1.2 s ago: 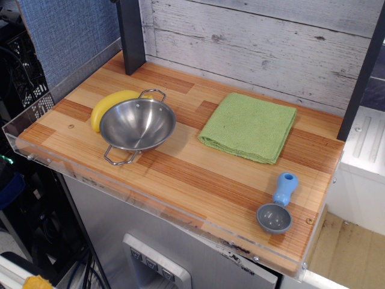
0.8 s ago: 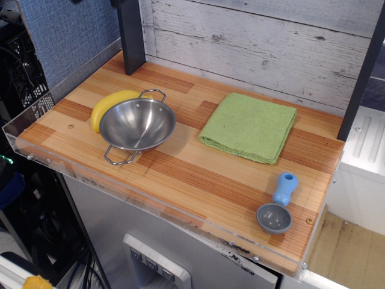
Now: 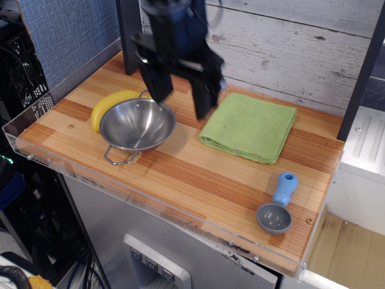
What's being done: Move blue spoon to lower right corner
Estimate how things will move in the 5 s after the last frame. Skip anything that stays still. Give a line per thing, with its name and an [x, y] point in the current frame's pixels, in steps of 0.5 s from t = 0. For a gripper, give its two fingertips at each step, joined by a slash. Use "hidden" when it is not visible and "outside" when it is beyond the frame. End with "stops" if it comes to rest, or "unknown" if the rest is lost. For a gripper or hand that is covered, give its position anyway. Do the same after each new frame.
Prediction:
blue-handled spoon with gray bowl: [279, 205] [279, 205] [279, 205] [279, 204] [274, 193] [276, 195] [282, 196] [274, 194] [229, 155] [220, 85] [228, 90]
black robot gripper: [159, 102]/[201, 119] [209, 161]/[259, 183] [240, 206]/[295, 232] [226, 223]/[275, 249] [220, 226]/[266, 253] [232, 228]/[278, 251] [246, 227]/[288, 247] [244, 222]/[280, 239] [201, 181]/[236, 195] [198, 112]/[226, 119] [206, 115]/[231, 124]

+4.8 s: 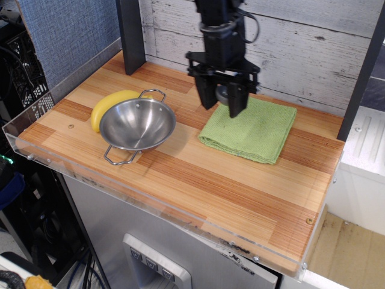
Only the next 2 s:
blue-handled spoon with gray bowl: [229, 84] [227, 98] [225, 117] stops
black robot gripper: [208, 110]/[233, 117] [203, 123]/[227, 133] [188, 111]/[223, 120] [152, 33]/[190, 36] outside

